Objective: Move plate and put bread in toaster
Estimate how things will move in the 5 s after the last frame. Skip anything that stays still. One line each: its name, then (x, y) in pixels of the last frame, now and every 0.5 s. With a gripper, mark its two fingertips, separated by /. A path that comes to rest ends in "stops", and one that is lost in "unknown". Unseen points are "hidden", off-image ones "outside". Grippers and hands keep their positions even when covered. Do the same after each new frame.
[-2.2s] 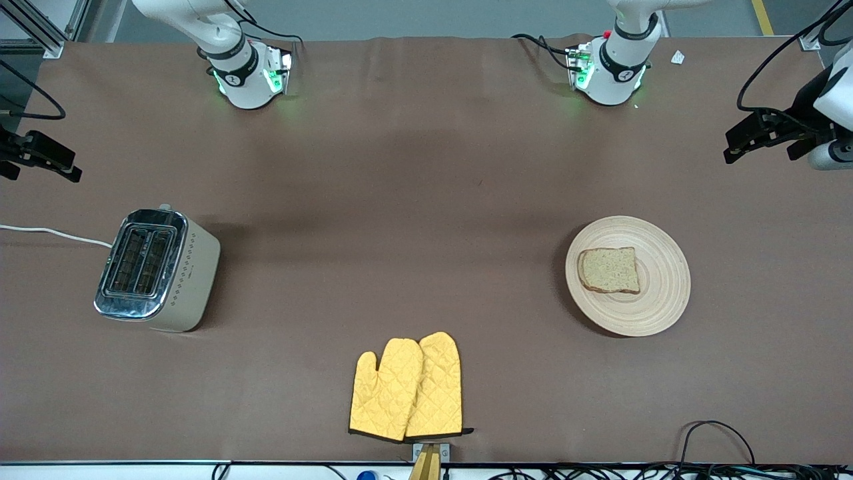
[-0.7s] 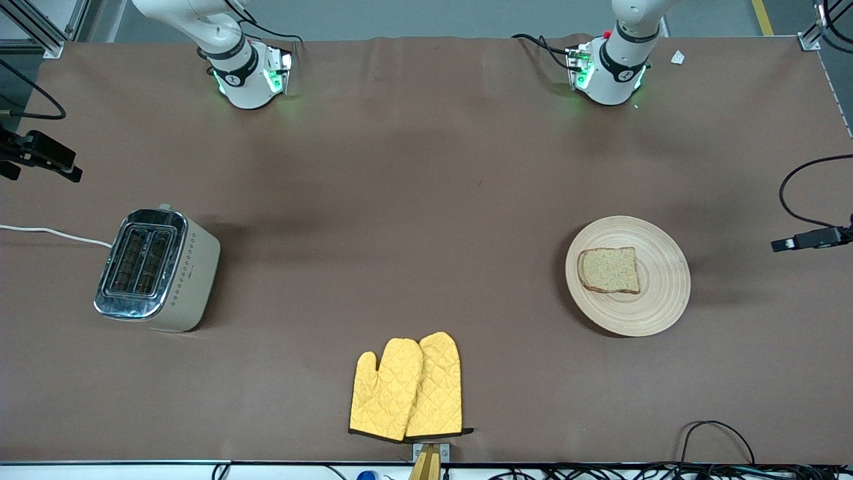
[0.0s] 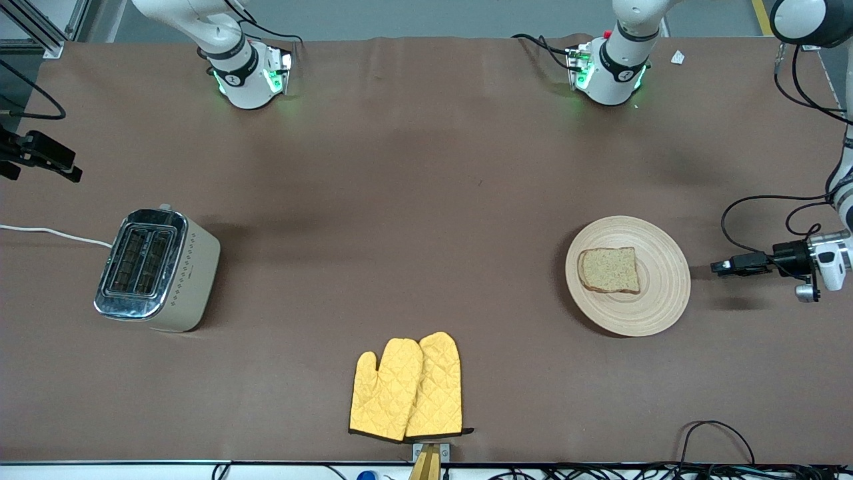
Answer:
round wooden plate: (628, 276) (628, 276) (628, 276) (627, 276) (609, 278) (558, 283) (482, 282) (442, 271) (422, 268) stops
slice of bread: (609, 271) (609, 271) (609, 271) (608, 271) (590, 273) (540, 278) (465, 277) (426, 267) (407, 264) stops
robot's left gripper: (714, 268)/(720, 273) (695, 272)/(699, 277) (686, 276)/(688, 281) (673, 278)/(674, 281) (664, 281)/(664, 282) (608, 294)/(608, 295) (524, 292)/(525, 293) (488, 277)/(489, 278) (463, 272)/(464, 273) (464, 268)/(472, 273) (517, 302)/(532, 307)
robot's right gripper: (19, 175)/(77, 177) (14, 174)/(71, 177) (15, 174)/(73, 177) (15, 174)/(73, 177) (15, 174)/(73, 177) (15, 174)/(73, 177) (15, 174)/(73, 177) (15, 174)/(73, 177) (18, 174)/(75, 177) (33, 176)/(87, 176) (137, 186)/(185, 181)

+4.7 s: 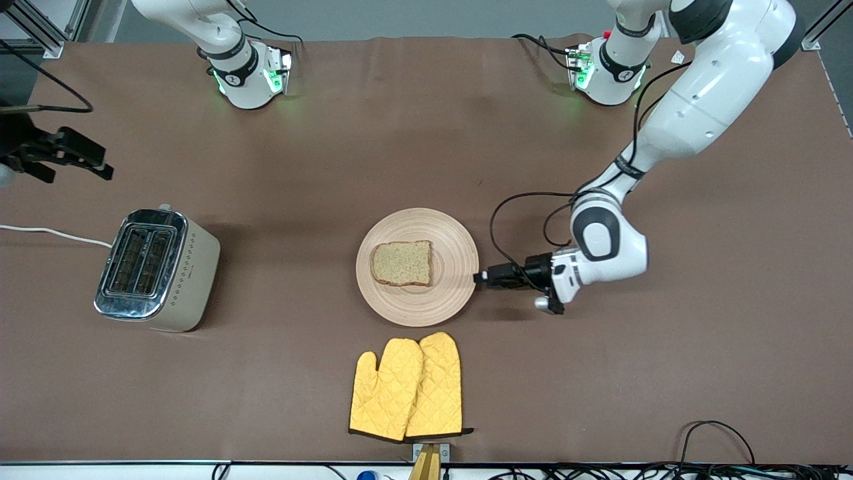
robot's left gripper: (475, 280)/(487, 285) (564, 307)/(577, 313) (671, 285)/(690, 293) (709, 247)/(749, 255) (702, 200)/(757, 203) (725, 178)/(783, 178) (743, 169)/(801, 170) (723, 167)/(781, 171) (712, 166)/(770, 171) stops
robot's right gripper: (59, 178)/(113, 175) (219, 200)/(267, 196) (345, 229)/(386, 226) (354, 243)/(392, 242) (359, 254)/(396, 253) (363, 261)/(399, 261) (361, 263)/(397, 263) (363, 264)/(396, 264) (366, 265)/(391, 266) stops

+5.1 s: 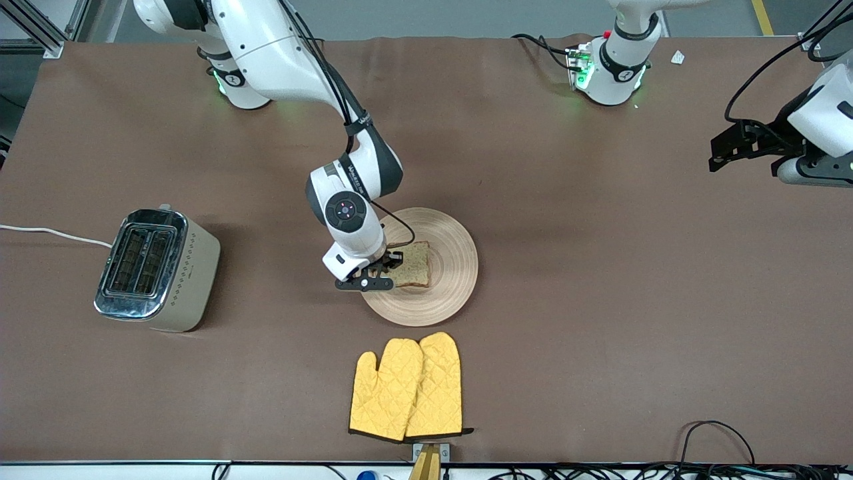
slice of bread: (401, 264) (401, 264) (394, 257) (380, 248) (292, 239) (206, 230) (147, 222) (137, 232) (139, 241) (136, 246) (131, 249)
robot's right gripper: (373, 269)/(385, 269) (379, 269)/(382, 269) (384, 266)/(387, 266) (353, 247)/(357, 247) (260, 236)/(264, 237) (158, 213)/(162, 215) (94, 209)/(98, 211) (117, 230)/(121, 231) (115, 242)/(118, 243) (111, 247)/(114, 248) (104, 251)/(108, 251)

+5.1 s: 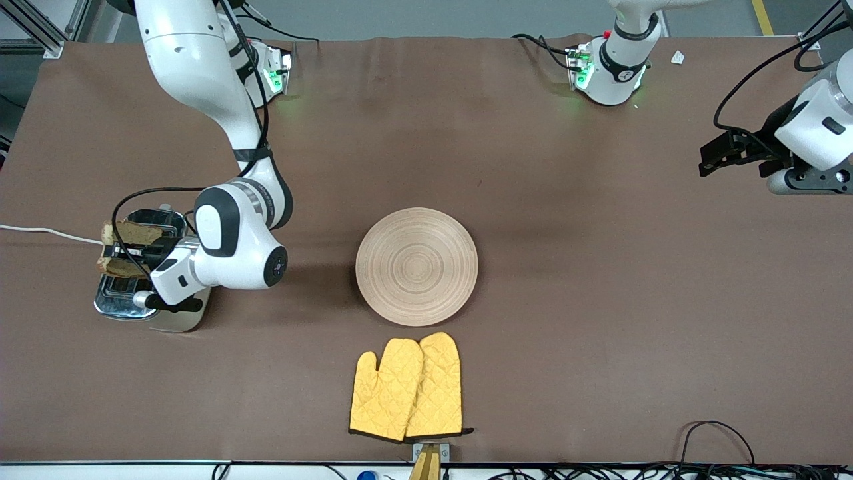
slice of bread: (131, 249) (128, 249) (124, 253) (127, 256) (129, 258) (132, 260) (136, 263) (143, 266) stops
robot's right gripper: (103, 251)/(107, 251) (101, 251)/(105, 252) (96, 250)/(99, 251) (95, 251)/(98, 252) (103, 255)/(107, 255) (106, 258)/(110, 259) (102, 256)/(118, 260) (114, 253)/(154, 264) (129, 238)/(179, 256) (95, 184)/(151, 208) (32, 185)/(94, 195)

